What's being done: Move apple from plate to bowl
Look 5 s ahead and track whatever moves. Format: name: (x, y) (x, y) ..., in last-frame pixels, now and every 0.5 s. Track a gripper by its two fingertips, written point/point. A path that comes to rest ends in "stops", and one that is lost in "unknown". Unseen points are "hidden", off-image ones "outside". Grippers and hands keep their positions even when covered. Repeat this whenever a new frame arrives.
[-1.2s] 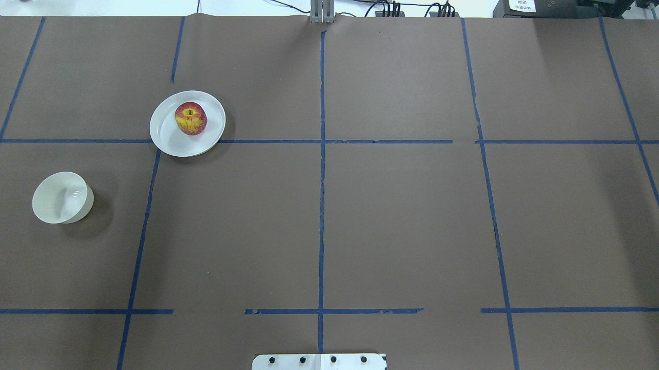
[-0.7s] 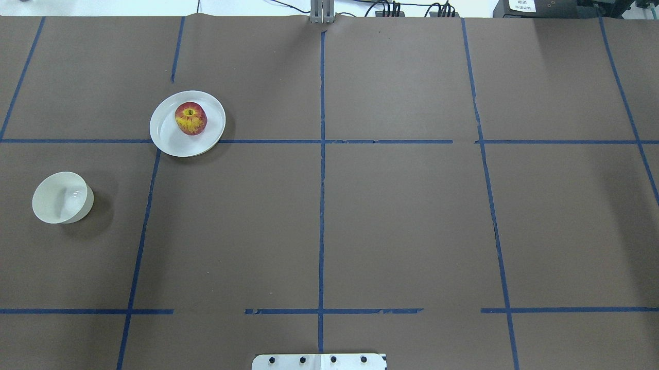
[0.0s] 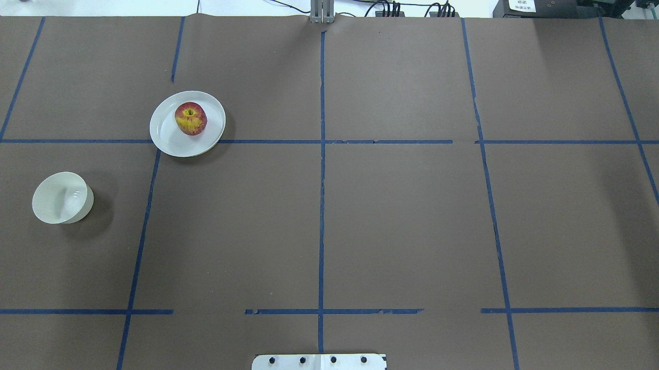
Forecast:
red and yellow apple: (191, 118) (191, 118) (191, 118) (191, 118) (191, 118) (191, 118) (191, 118) (191, 118) (152, 123) (112, 128) (65, 141)
robot's left gripper: outside (15, 89)/(59, 91) (120, 98)/(161, 97) (150, 102)/(188, 100) (164, 115)/(201, 112) (169, 116)/(205, 113) (171, 118)/(206, 115) (174, 122)/(208, 120) (177, 117)/(203, 115) (145, 113)/(174, 112) (54, 141)/(87, 144)

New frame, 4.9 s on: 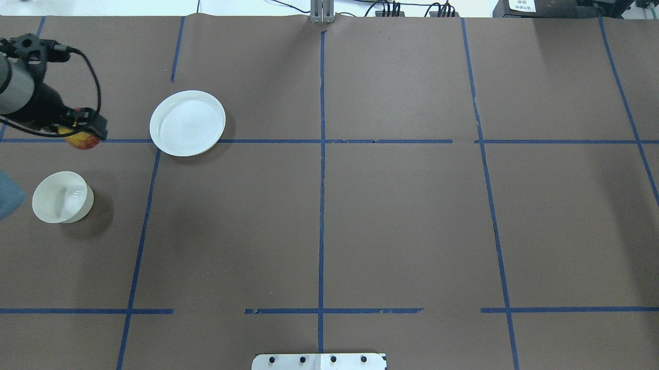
red and yellow apple: (80, 132) (25, 168) (38, 182) (57, 190) (62, 193) stops
robot's left gripper: (76, 131)/(109, 133) (13, 170)/(46, 172) (31, 184)/(62, 184) (49, 192)/(78, 191) (48, 194)/(79, 193) (45, 191)/(83, 191) outside/(26, 172) outside outside outside outside

